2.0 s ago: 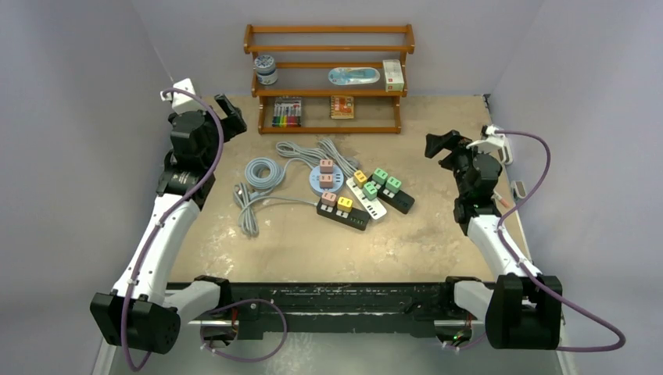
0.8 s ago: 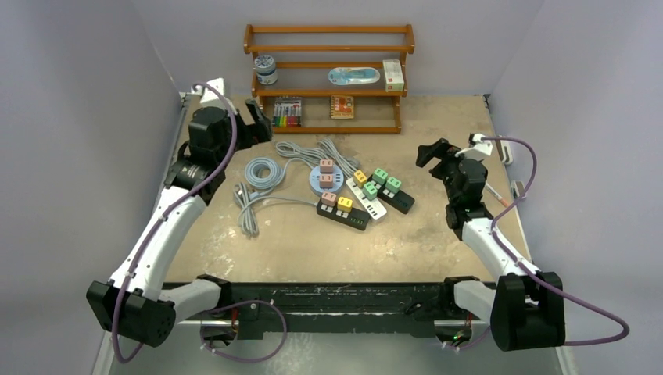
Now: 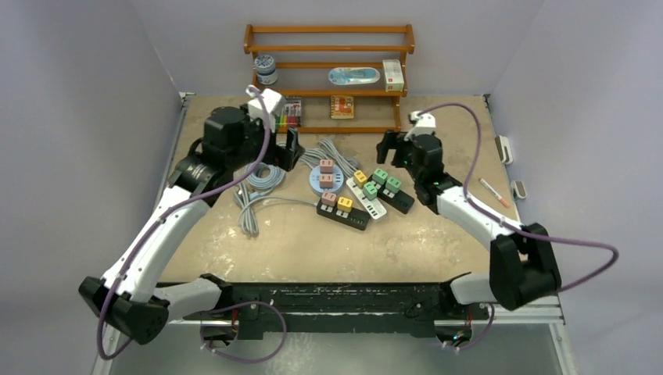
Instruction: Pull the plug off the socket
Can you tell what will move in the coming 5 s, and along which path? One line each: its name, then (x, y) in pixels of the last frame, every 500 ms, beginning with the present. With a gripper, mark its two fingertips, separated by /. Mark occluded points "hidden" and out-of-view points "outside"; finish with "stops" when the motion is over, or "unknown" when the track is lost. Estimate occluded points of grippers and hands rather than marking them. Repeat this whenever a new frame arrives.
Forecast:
robot's left gripper: (275, 134)/(305, 150) (247, 116)/(282, 115) (190, 110)/(219, 94) (193, 106)/(221, 91) (250, 118)/(273, 115) (194, 108)/(219, 93) (196, 125)/(222, 114) (281, 138)/(297, 141) (208, 93)/(230, 73) (220, 127)/(254, 132) (275, 127)/(299, 141)
robot's right gripper: (377, 146)/(404, 145) (339, 163)/(361, 152) (338, 161)/(360, 148) (345, 157)/(369, 144) (343, 164)/(367, 151) (346, 165)/(369, 152) (347, 167)/(371, 154) (343, 172)/(367, 160) (330, 161)/(354, 150) (324, 155)/(347, 144) (319, 158)/(341, 148)

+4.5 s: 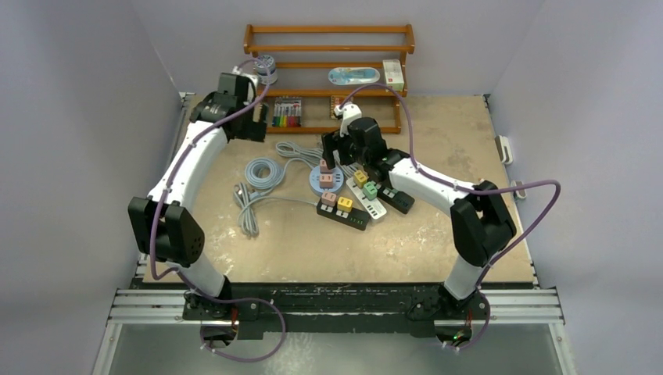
robot's left gripper: (225, 130)/(258, 136) (275, 127)/(300, 141) (291, 139)/(310, 157) (265, 150)/(292, 150) (247, 143)/(278, 141) (276, 153)/(301, 165) (288, 166)/(309, 182) (281, 162)/(306, 165) (286, 162)/(308, 158) (298, 166)/(317, 160) (312, 176)/(324, 169)
robot's right gripper: (324, 155)/(347, 145) (319, 158)/(340, 148) (320, 163)/(341, 153) (317, 169)/(336, 160) (320, 168)/(331, 164) (320, 169)/(331, 164) (318, 162)/(329, 156) (318, 163)/(328, 156) (319, 160)/(329, 153) stops

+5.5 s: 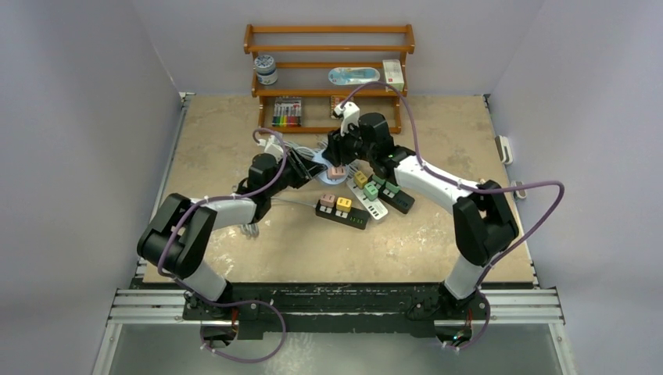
round blue socket: (330, 167) (316, 174) (310, 175) (310, 174) (309, 174) (307, 176) (302, 163) (298, 146) stops
pink cube plug: hidden hidden hidden (432, 153) (429, 161) (425, 168) hidden hidden hidden hidden hidden
pink cube plug: (336, 172) (324, 178) (319, 178) (319, 176) (318, 176) (314, 184) (308, 171) (306, 149) (309, 146) (308, 144) (308, 150)
robot's left gripper: (319, 170)/(324, 166) (301, 178)/(307, 174) (302, 173)/(308, 169) (301, 173)/(307, 169) (299, 173)/(306, 169) (305, 160)/(312, 160) (286, 150)/(294, 149) (291, 140)/(297, 137) stops
robot's right gripper: (322, 154)/(332, 147) (328, 124)/(337, 117) (408, 129)/(418, 133) (429, 143)/(435, 151) (429, 147)/(435, 160) (425, 112)/(443, 125) (339, 138)/(354, 120) (313, 161)/(323, 138) (306, 157)/(314, 134) (305, 159)/(310, 145) (304, 153)/(305, 147)

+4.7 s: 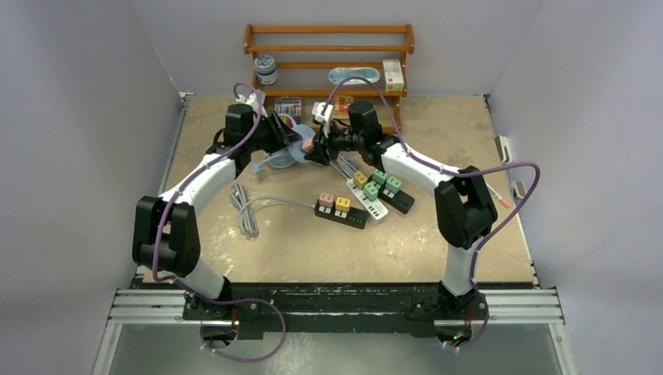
round blue socket: (300, 144) (302, 151) (298, 156) (287, 160) (279, 164) (279, 168) stops
pink cube plug: (308, 146) (308, 153) (316, 149) (352, 126) (427, 137) (446, 177) (447, 173) (433, 160) (429, 157) (429, 157) hidden
coiled blue-grey cable: (279, 156) (278, 158) (274, 160) (265, 163) (258, 166) stops
robot's left gripper: (295, 140)/(301, 136) (293, 144)/(299, 141) (293, 151)/(300, 148) (273, 157)/(281, 154) (271, 160)/(278, 157) (271, 163)/(279, 161) (272, 166)/(280, 163) stops
robot's right gripper: (304, 157)/(307, 146) (304, 156)/(306, 150) (307, 162)/(310, 156) (329, 140)/(332, 134) (422, 138)/(426, 138) (441, 176)/(444, 179) (442, 171)/(444, 175) (441, 155)/(456, 169) (420, 124)/(445, 125) (411, 156)/(431, 157) (414, 160)/(428, 161)

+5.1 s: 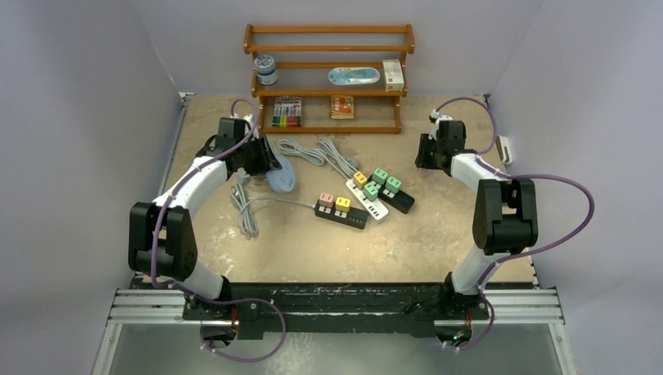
round blue socket: (280, 173) (280, 173) (280, 173) (266, 179) (271, 186) (273, 189) (273, 189) (276, 178) (257, 163) stops
pink cube plug: (326, 199) (326, 199) (326, 199) (326, 199) (326, 202) (325, 203) hidden hidden (311, 190) (298, 173) (289, 161)
yellow cube plug: (343, 204) (343, 204) (343, 204) (343, 204) (342, 206) (342, 206) hidden (338, 205) (328, 199) (313, 185) (304, 176)
black power strip: (342, 214) (342, 214) (342, 214) (342, 214) (341, 215) (341, 215) (341, 215) (335, 214) (323, 208) (307, 193) (297, 183)
coiled blue-grey cable: (255, 167) (255, 167) (255, 167) (245, 168) (241, 172) (240, 173) (241, 174) (242, 173) (219, 162) stops
bundled grey cable: (247, 210) (247, 210) (247, 210) (242, 211) (241, 216) (240, 218) (240, 218) (237, 218) (229, 218) (229, 209) (229, 200)
robot's left gripper: (272, 169)/(280, 166) (272, 169)/(280, 166) (272, 169)/(280, 166) (259, 175)/(267, 173) (237, 170)/(260, 163) (230, 162)/(254, 152) (266, 163)/(284, 157) (268, 190)/(283, 177) (218, 176)/(230, 160) (203, 129)/(216, 112) (228, 153)/(248, 143)
robot's right gripper: (417, 162)/(425, 162) (405, 154)/(405, 154) (410, 146)/(416, 147) (387, 138)/(404, 135) (336, 171)/(348, 154) (319, 204)/(326, 184) (324, 213)/(328, 200) (319, 204)/(321, 198) (308, 198)/(310, 192) (296, 180)/(299, 174) (286, 165)/(290, 161)

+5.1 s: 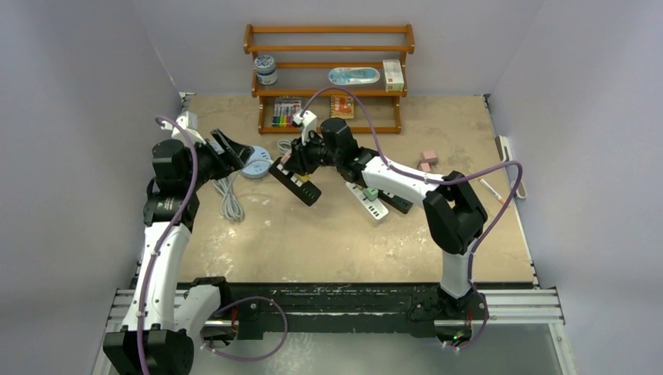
pink cube plug: (288, 160) (285, 156) (282, 149) (281, 150) (313, 128) (373, 135) (424, 169) (422, 179) (426, 168) (427, 165) hidden
yellow cube plug: (302, 175) (299, 173) (295, 167) (293, 168) (280, 171) (275, 174) stops
black power strip: (295, 181) (292, 179) (288, 174) (286, 175) (271, 180) (267, 182) stops
bundled grey cable: (229, 198) (230, 197) (234, 195) (237, 195) hidden (200, 193) (201, 193) (201, 193) (201, 193) (202, 195) (204, 201)
robot's left gripper: (233, 157)/(253, 149) (255, 180)/(271, 172) (270, 184)/(283, 173) (285, 180)/(288, 177) (270, 186)/(276, 181) (265, 189)/(271, 183) stops
robot's right gripper: (286, 164)/(290, 160) (283, 162)/(287, 158) (279, 155)/(283, 151) (275, 158)/(279, 154) (308, 138)/(308, 135) (414, 124)/(418, 125) (421, 169)/(424, 173) (419, 177)/(421, 181) (423, 160)/(427, 167) (430, 148)/(440, 163) (431, 135)/(446, 150)

